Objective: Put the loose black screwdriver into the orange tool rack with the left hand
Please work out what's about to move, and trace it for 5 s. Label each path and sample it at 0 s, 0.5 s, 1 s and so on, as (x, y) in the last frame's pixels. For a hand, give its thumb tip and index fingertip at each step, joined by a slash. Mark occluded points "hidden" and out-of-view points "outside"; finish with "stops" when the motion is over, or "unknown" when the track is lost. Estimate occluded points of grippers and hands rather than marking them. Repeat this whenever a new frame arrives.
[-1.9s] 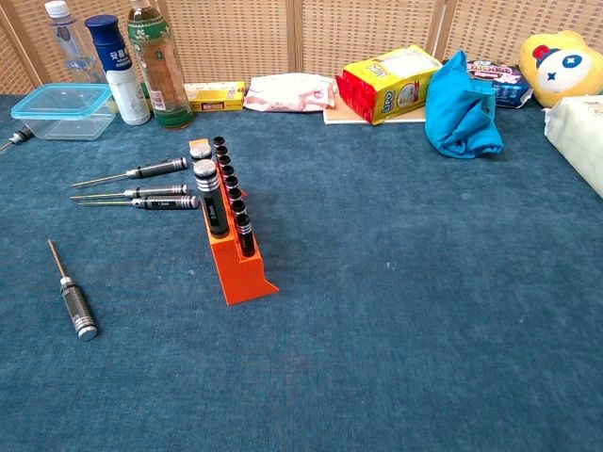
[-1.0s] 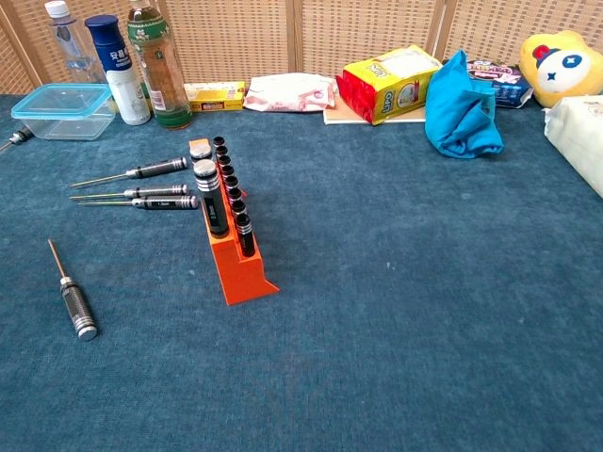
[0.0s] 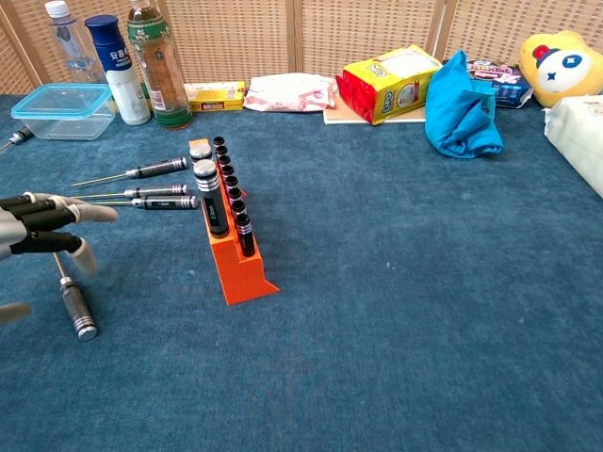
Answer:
black screwdriver: (72, 295) (72, 295) (72, 295) (72, 295) (72, 295) (72, 295) (72, 295) (80, 296) (65, 269) (52, 225) (56, 142)
left robot hand: (28, 310)/(92, 270) (42, 322)/(94, 295) (45, 327)/(87, 309) (54, 324)/(93, 309) (61, 324)/(99, 311) (65, 327)/(103, 315) (69, 328)/(106, 318) (66, 326)/(94, 325) (40, 288)/(69, 283) (7, 215)/(29, 210) (0, 115)/(13, 105)

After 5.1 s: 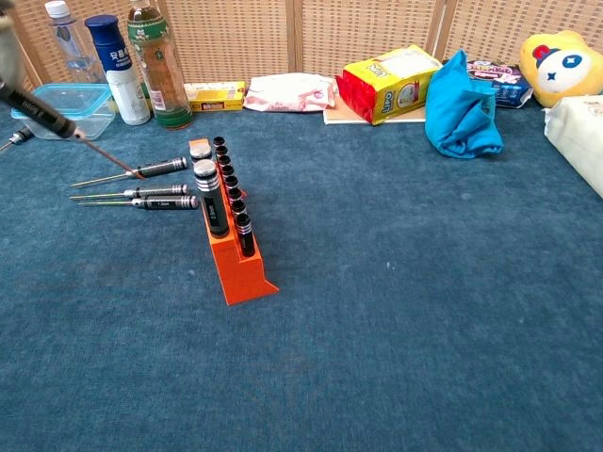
black screwdriver: (57, 123) (90, 71) (110, 73) (119, 88) (131, 104) (140, 109) (149, 116) (162, 124) (172, 136) (177, 142) (166, 153)
left robot hand: (0, 94)/(11, 83) (27, 35)/(49, 16) (53, 32)/(75, 12) (72, 51)/(94, 36) (86, 67)/(108, 53) (98, 74)/(119, 61) (109, 83)/(130, 70) (129, 94)/(151, 80) (143, 105)/(164, 93) (152, 113)/(175, 105) (157, 115)/(169, 113)

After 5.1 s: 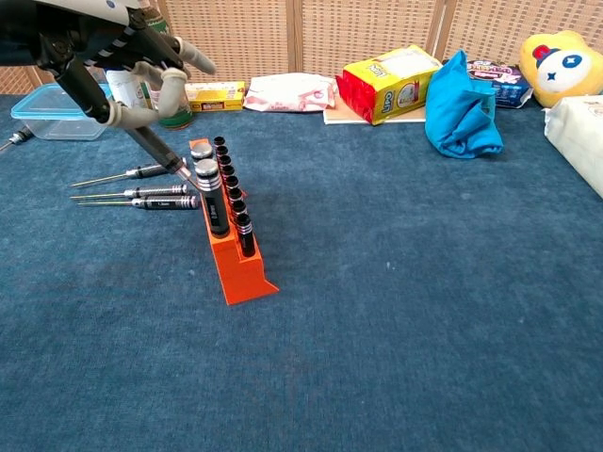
black screwdriver: (164, 155) (160, 155) (160, 155) (160, 155) (163, 154) (168, 153) (164, 154) (164, 154) (165, 154) (170, 150) (175, 145)
left robot hand: (158, 116)/(167, 114) (132, 71)/(149, 70) (80, 76)/(132, 26) (100, 110)/(151, 56) (121, 114)/(167, 61) (136, 113)/(181, 60) (117, 118)/(168, 71) (132, 130)/(181, 110) (129, 131)/(167, 122) (138, 121)/(167, 122) (149, 113)/(178, 119)

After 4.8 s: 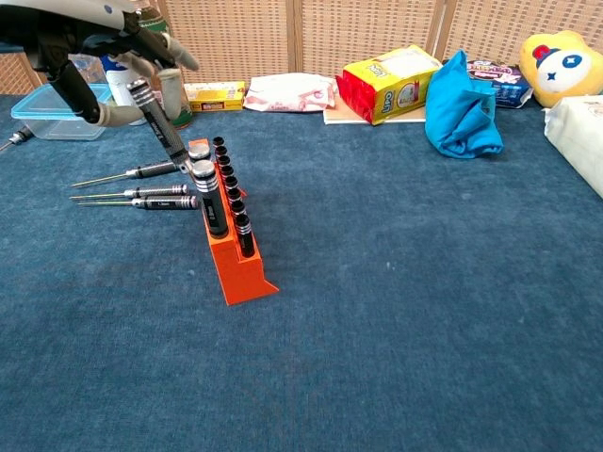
black screwdriver: (172, 144) (180, 146) (193, 146) (196, 160) (198, 168) (199, 170) (196, 179) stops
left robot hand: (144, 112)/(173, 117) (157, 114)/(186, 122) (179, 118)/(204, 127) (182, 133)/(208, 142) (185, 141)/(209, 150) (187, 145)/(210, 153) (183, 155)/(206, 162) (188, 147)/(217, 147) (191, 114)/(221, 111) (193, 104)/(222, 102) (193, 122)/(221, 123)

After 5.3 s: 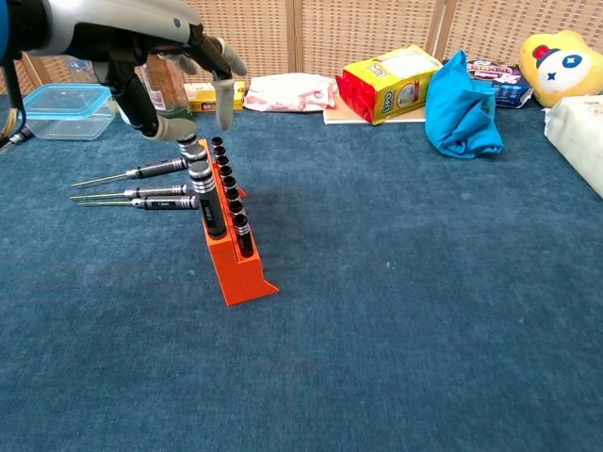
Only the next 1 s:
left robot hand: (195, 128)/(224, 127) (183, 119)/(216, 116) (170, 90)/(224, 5)

